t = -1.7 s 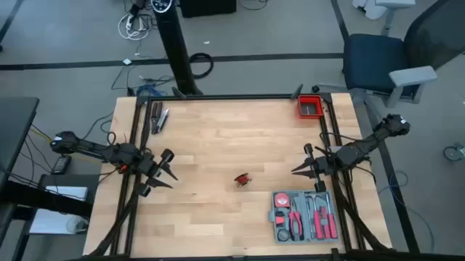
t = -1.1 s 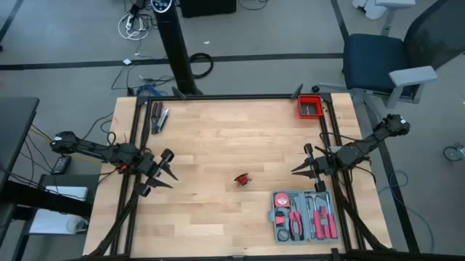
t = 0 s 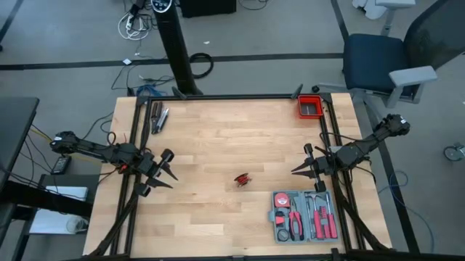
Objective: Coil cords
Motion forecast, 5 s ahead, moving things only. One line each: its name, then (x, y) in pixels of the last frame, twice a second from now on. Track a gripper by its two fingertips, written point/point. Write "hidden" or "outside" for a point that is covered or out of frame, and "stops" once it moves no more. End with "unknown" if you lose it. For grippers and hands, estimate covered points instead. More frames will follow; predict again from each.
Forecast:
robot's left gripper: (178, 181)/(173, 189) (178, 181)/(173, 189) (177, 181)/(172, 188) (178, 167)/(173, 174) (179, 156)/(176, 161) (186, 149)/(185, 154) (204, 151)/(204, 157) (223, 155)/(224, 162) (224, 147)/(226, 154) (224, 158)/(225, 165) (224, 160)/(225, 167)
robot's right gripper: (292, 173)/(291, 171) (292, 173)/(291, 171) (292, 173)/(291, 171) (291, 169)/(291, 167) (299, 168)/(299, 166) (292, 155)/(292, 155) (276, 151)/(276, 149) (263, 152)/(263, 150) (256, 152)/(256, 151) (249, 165)/(248, 163) (246, 173)/(244, 170)

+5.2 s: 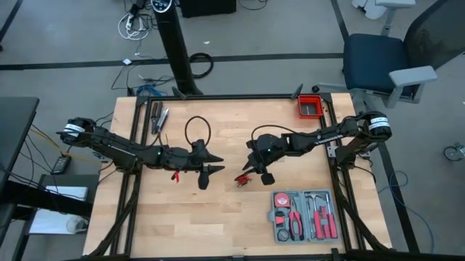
spool of red wire: (243, 180) (243, 180) (243, 180) (241, 175) (239, 170) (237, 162) (236, 147) (235, 135) stops
robot's left gripper: (224, 160)/(225, 167) (224, 160)/(225, 167) (223, 161)/(225, 167) (223, 161)/(224, 168) (223, 161)/(224, 168) (225, 159)/(226, 166) (233, 149)/(236, 157) (231, 135)/(236, 141) (232, 132)/(238, 138) (233, 132)/(238, 139) (239, 138)/(239, 139)
robot's right gripper: (245, 174)/(243, 170) (244, 174)/(242, 169) (243, 177)/(241, 172) (246, 176)/(244, 172) (246, 172)/(246, 172) (242, 142)/(242, 141) (241, 130)/(241, 130) (243, 131)/(243, 131) (246, 130)/(246, 130) (244, 132)/(244, 132) (243, 133)/(243, 133)

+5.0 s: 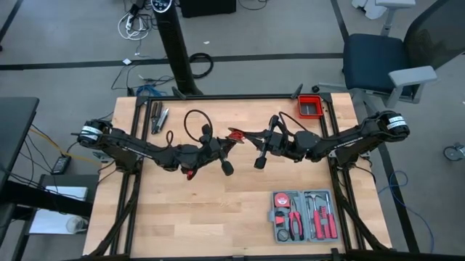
spool of red wire: (235, 136) (235, 133) (236, 126) (238, 128) (238, 132) (240, 126) (241, 124) (249, 132) (255, 125) (255, 132) (258, 134)
robot's left gripper: (239, 138)/(239, 139) (239, 141)/(239, 141) (243, 141)/(243, 141) (245, 138)/(245, 138) (221, 133)/(221, 133) (235, 153)/(235, 153) (243, 160)/(243, 160) (221, 136)/(221, 136) (235, 168)/(235, 168) (236, 192)/(236, 192) (219, 137)/(219, 137)
robot's right gripper: (243, 133)/(243, 133) (243, 129)/(243, 129) (244, 123)/(244, 123) (246, 124)/(246, 124) (246, 131)/(246, 131) (247, 122)/(247, 122) (249, 120)/(249, 120) (255, 131)/(255, 131) (262, 117)/(262, 117) (259, 119)/(259, 119) (264, 141)/(264, 141)

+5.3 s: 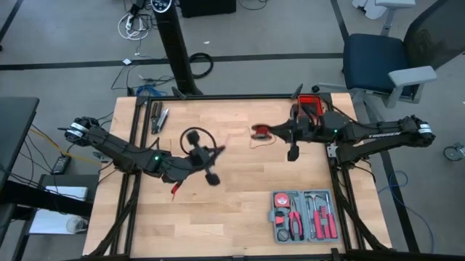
spool of red wire: (262, 133) (267, 123) (273, 129) (280, 156) (291, 126) (277, 111) (273, 126) (286, 138) (289, 144) (288, 153) (287, 163)
robot's left gripper: (227, 150)/(227, 150) (227, 206)/(227, 206) (232, 170)/(232, 170) (221, 144)/(221, 144) (229, 166)/(229, 166) (229, 198)/(229, 198) (231, 169)/(231, 169) (223, 144)/(223, 144) (216, 140)/(216, 140) (203, 135)/(203, 135) (200, 133)/(200, 133)
robot's right gripper: (267, 128)/(267, 128) (270, 110)/(270, 110) (281, 127)/(281, 127) (285, 151)/(285, 151) (295, 117)/(295, 117) (278, 103)/(278, 103) (278, 126)/(278, 126) (296, 133)/(296, 133) (296, 138)/(296, 138) (296, 151)/(296, 151) (293, 159)/(293, 159)

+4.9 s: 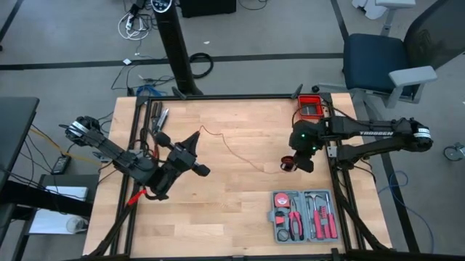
spool of red wire: (288, 164) (284, 157) (278, 132) (271, 125) (266, 124) (259, 125) (246, 132) (242, 134) (244, 128) (251, 131) (255, 127)
robot's left gripper: (199, 132)/(199, 132) (204, 138)/(204, 138) (221, 150)/(221, 150) (233, 166)/(234, 166) (232, 158)/(234, 166) (240, 149)/(243, 156) (242, 145)/(246, 151) (244, 147)/(246, 151) (247, 154)/(247, 154) (231, 144)/(231, 144) (231, 141)/(231, 141)
robot's right gripper: (293, 160)/(293, 160) (288, 152)/(288, 152) (284, 130)/(284, 130) (276, 121)/(276, 121) (277, 118)/(277, 118) (265, 124)/(265, 123) (251, 130)/(251, 130) (247, 132)/(247, 132) (251, 126)/(251, 126) (259, 129)/(259, 129) (273, 133)/(273, 133)

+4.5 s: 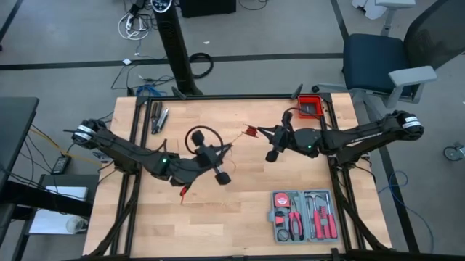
spool of red wire: (251, 131) (255, 127) (259, 122) (255, 124) (257, 136) (259, 132) (260, 125) (259, 130) (256, 143) (256, 149) (265, 132)
robot's left gripper: (231, 144)/(231, 144) (231, 141)/(231, 141) (243, 171)/(243, 171) (247, 182)/(247, 182) (231, 140)/(231, 140) (233, 143)/(233, 143) (241, 181)/(241, 181) (241, 192)/(241, 192) (233, 149)/(233, 149) (224, 134)/(224, 134) (240, 172)/(240, 172)
robot's right gripper: (259, 129)/(259, 129) (273, 133)/(273, 133) (271, 120)/(271, 120) (257, 118)/(257, 118) (263, 133)/(263, 133) (272, 140)/(272, 140) (271, 127)/(271, 127) (257, 118)/(257, 118) (255, 134)/(255, 134) (261, 150)/(261, 150) (271, 128)/(271, 128)

